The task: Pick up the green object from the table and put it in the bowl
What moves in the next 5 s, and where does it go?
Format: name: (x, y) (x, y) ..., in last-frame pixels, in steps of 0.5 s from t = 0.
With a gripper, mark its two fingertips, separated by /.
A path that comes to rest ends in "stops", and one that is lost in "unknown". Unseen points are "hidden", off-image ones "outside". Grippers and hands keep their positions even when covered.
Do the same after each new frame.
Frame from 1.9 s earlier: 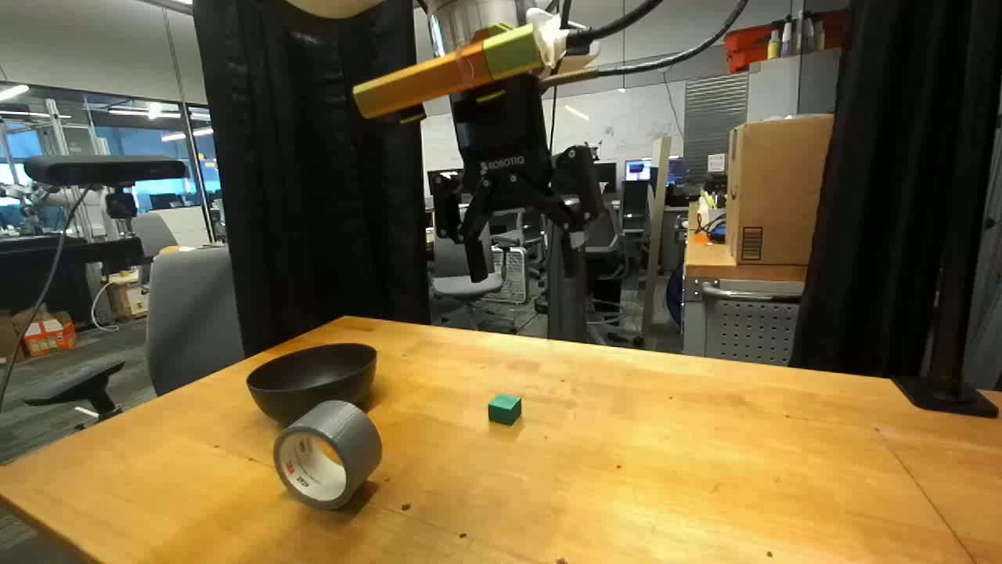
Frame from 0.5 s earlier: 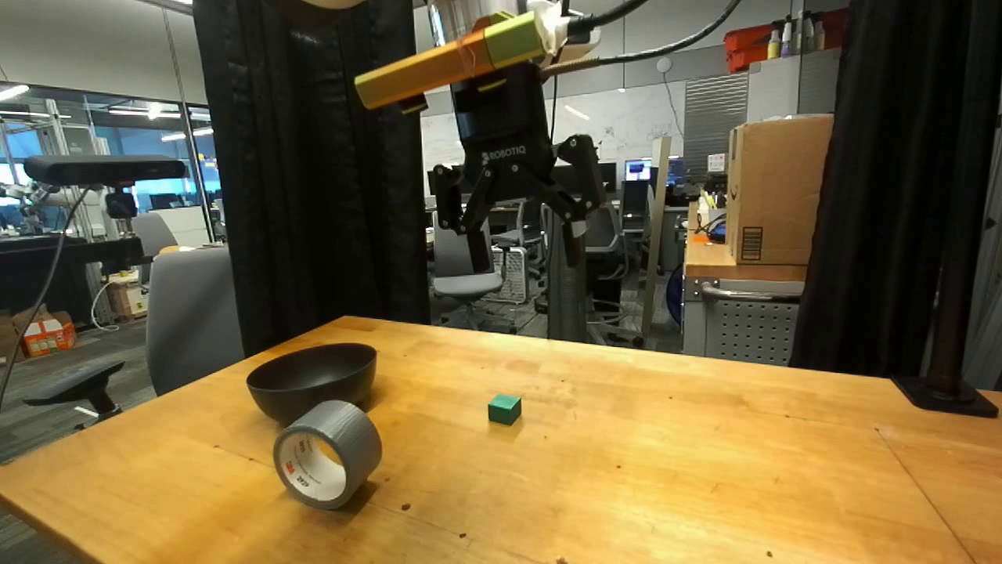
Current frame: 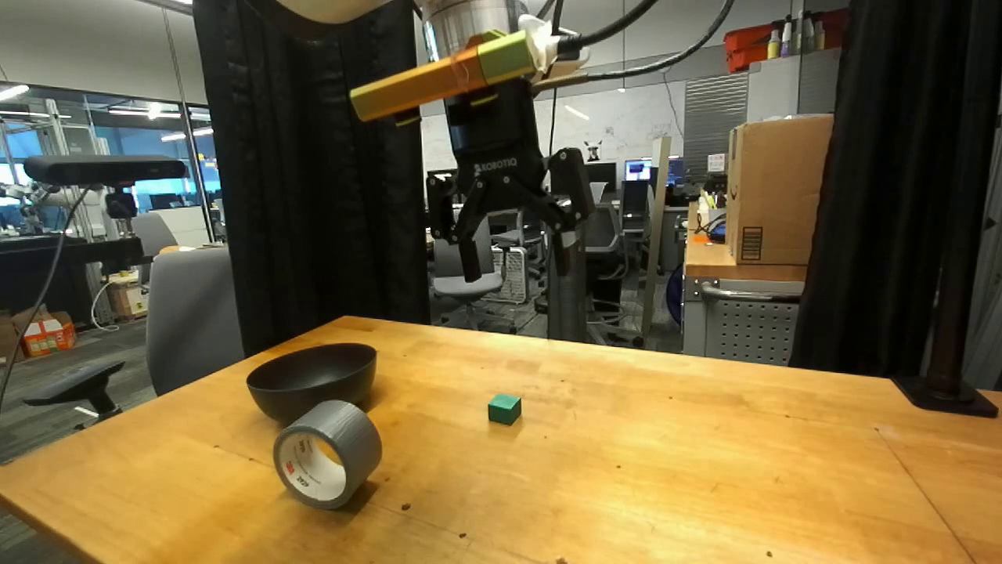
gripper: (564, 274)/(479, 281) (522, 272)/(446, 282) (519, 262)/(448, 272) (525, 272)/(457, 281) (527, 293)/(463, 299) (537, 314)/(471, 318) (536, 342)/(470, 345) (524, 366)/(457, 369) (513, 373)/(448, 375) (522, 384)/(458, 385) (541, 387)/(477, 387)

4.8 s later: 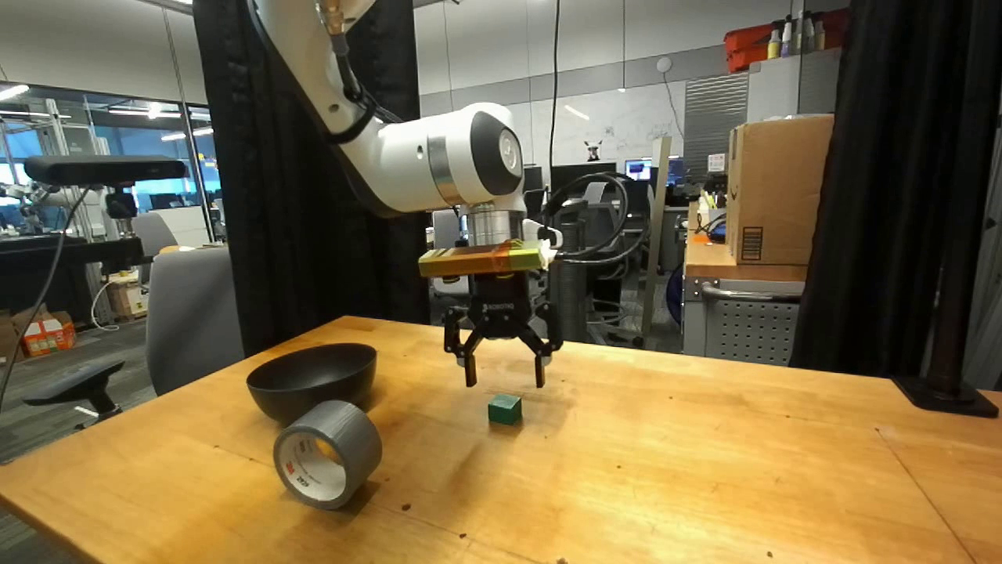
green block: (504, 409) (504, 409) (504, 409) (504, 409) (505, 409) (505, 405) (482, 385) (422, 352) (360, 334) (331, 323) (299, 320)
gripper: (538, 385)/(474, 386) (545, 394)/(480, 397) (544, 400)/(480, 405) (539, 398)/(476, 403) (525, 409)/(490, 412) (523, 410)/(496, 412) (510, 385)/(484, 388) (434, 346)/(408, 353) (377, 329)/(351, 340) (352, 316)/(325, 327) (322, 315)/(293, 323)

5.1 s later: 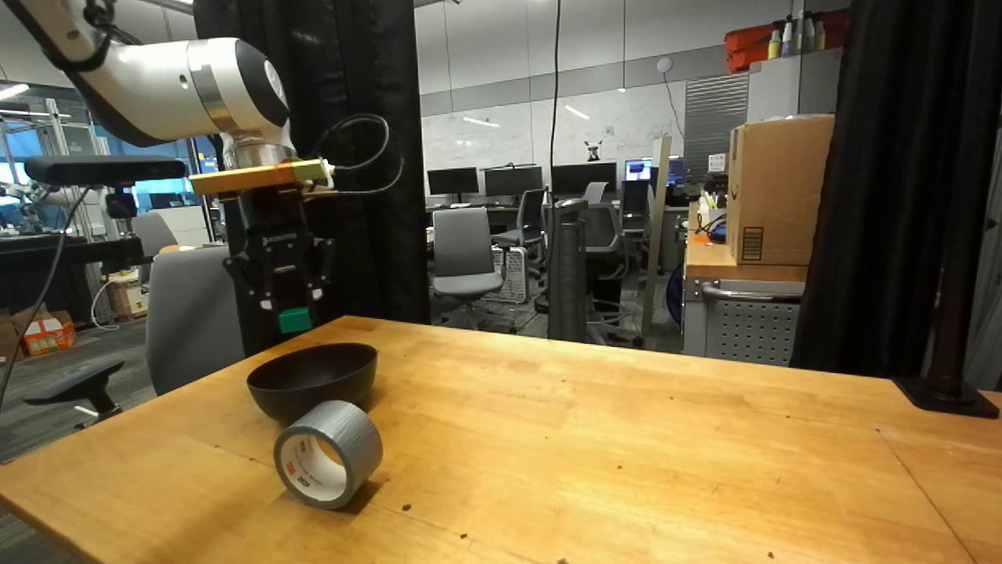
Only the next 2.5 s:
green block: (294, 320) (305, 350) (315, 380) (319, 392) stops
gripper: (317, 316)/(287, 323) (309, 317)/(266, 325) stops

